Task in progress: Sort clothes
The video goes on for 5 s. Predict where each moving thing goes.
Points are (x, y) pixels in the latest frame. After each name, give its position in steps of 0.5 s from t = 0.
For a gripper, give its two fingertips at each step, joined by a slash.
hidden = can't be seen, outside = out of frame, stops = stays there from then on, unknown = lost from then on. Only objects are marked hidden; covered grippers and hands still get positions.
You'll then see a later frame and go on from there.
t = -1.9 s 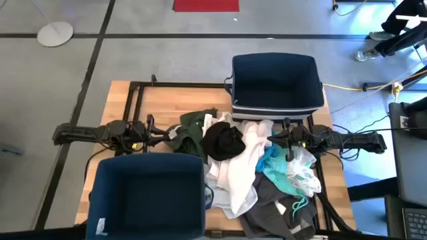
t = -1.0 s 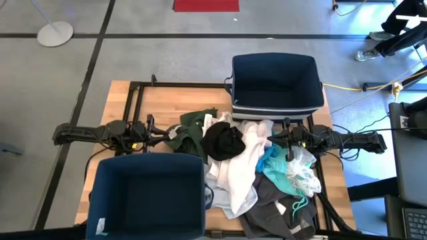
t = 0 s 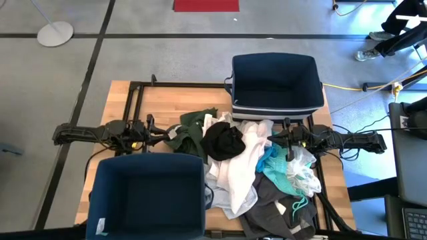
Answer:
robot's left gripper: (169, 133)/(168, 136) (163, 126)/(162, 129) (163, 118)/(163, 121) (195, 118)/(196, 122) (216, 124)/(217, 127) (221, 119)/(222, 130) (218, 127)/(219, 140) (220, 132)/(222, 143) (223, 140)/(223, 151) (224, 144)/(223, 148) (224, 137)/(224, 138)
robot's right gripper: (267, 138)/(267, 138) (268, 137)/(268, 137) (271, 134)/(271, 133) (280, 128)/(280, 128) (297, 123)/(297, 123) (302, 123)/(302, 122) (280, 126)/(280, 125) (278, 126)/(278, 126) stops

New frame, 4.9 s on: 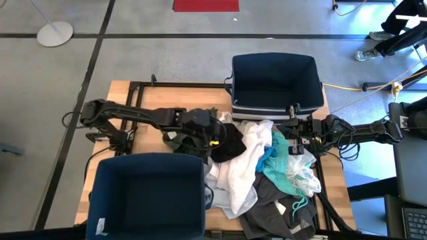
black garment: (225, 142) (224, 135) (222, 139) (221, 143) (220, 145) (220, 144) (221, 142) (223, 132) (246, 95) (267, 71) (270, 79)
robot's left gripper: (224, 139)/(224, 140) (226, 129)/(226, 130) (227, 130)/(227, 131) (227, 135)/(227, 136) (226, 135)/(226, 136) (226, 135)/(226, 136) (227, 133)/(227, 134) (204, 115)/(203, 126) (187, 120)/(186, 129) (191, 127)/(191, 136) (191, 129)/(190, 137)
robot's right gripper: (277, 127)/(277, 126) (272, 131)/(272, 130) (245, 139)/(245, 125) (221, 146)/(220, 130) (219, 154)/(215, 139) (220, 150)/(216, 138) (218, 144)/(217, 142) (223, 130)/(223, 128) (240, 79)/(241, 77) (270, 49)/(272, 48) (275, 57)/(277, 55)

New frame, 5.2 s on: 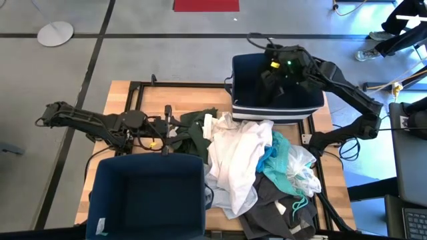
black garment: (268, 85) (263, 94) (262, 95) (262, 95) (262, 95) (262, 95) (262, 95) (262, 95) (262, 95) (262, 95) hidden
large white garment: (238, 160) (238, 160) (238, 160) (238, 160) (238, 160) (238, 160) (238, 160) (238, 160) (238, 160) (238, 159) (237, 151)
robot's right gripper: (270, 63)/(276, 59) (275, 62)/(285, 55) (266, 87)/(273, 76) (246, 146)/(247, 132) (237, 160)/(236, 147) (236, 156)/(235, 144) (236, 156)/(235, 144) (238, 154)/(237, 142) (237, 153)/(237, 148) (237, 150)/(237, 150) (236, 140)/(236, 140)

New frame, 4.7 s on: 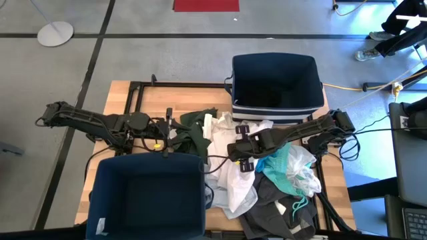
large white garment: (238, 159) (236, 145) (235, 132) (234, 118) (247, 104) (257, 96) (258, 107) (256, 109) stops
robot's right gripper: (235, 149)/(235, 148) (236, 131)/(236, 131) (240, 102)/(240, 102) (254, 68)/(255, 68) (286, 22)/(287, 21) (298, 38)/(299, 38) (292, 59)/(292, 59) (281, 77)/(282, 76) (281, 70)/(289, 64) (261, 96)/(267, 86) (243, 146)/(245, 134)

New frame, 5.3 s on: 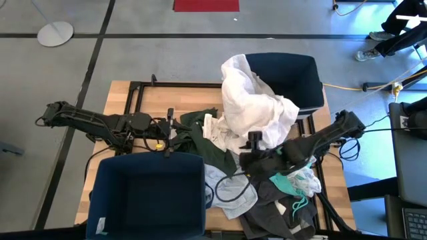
large white garment: (256, 111) (256, 110) (256, 110) (256, 110) (255, 109) (255, 103) (262, 93) (265, 93) (266, 98) stops
robot's right gripper: (239, 159)/(239, 148) (239, 159)/(239, 149) (244, 148)/(244, 139) (246, 136)/(246, 134) (246, 130)/(246, 130) (250, 103)/(251, 102) (288, 56)/(289, 56) (306, 49)/(307, 49) (286, 68)/(287, 67) (280, 77)/(281, 75) (275, 71)/(286, 64)

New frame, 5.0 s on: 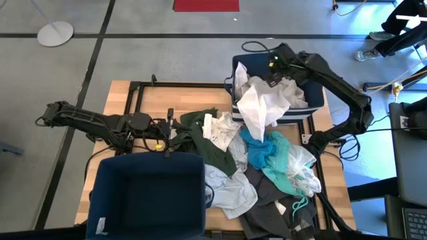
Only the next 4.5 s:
robot's right gripper: (275, 71)/(286, 64) (257, 107)/(265, 95) (259, 139)/(266, 127) (260, 139)/(268, 129) (254, 138)/(262, 128) (255, 139)/(263, 130) (254, 140)/(262, 130) (254, 129)/(262, 122) (253, 124)/(253, 123) (262, 94)/(262, 94)

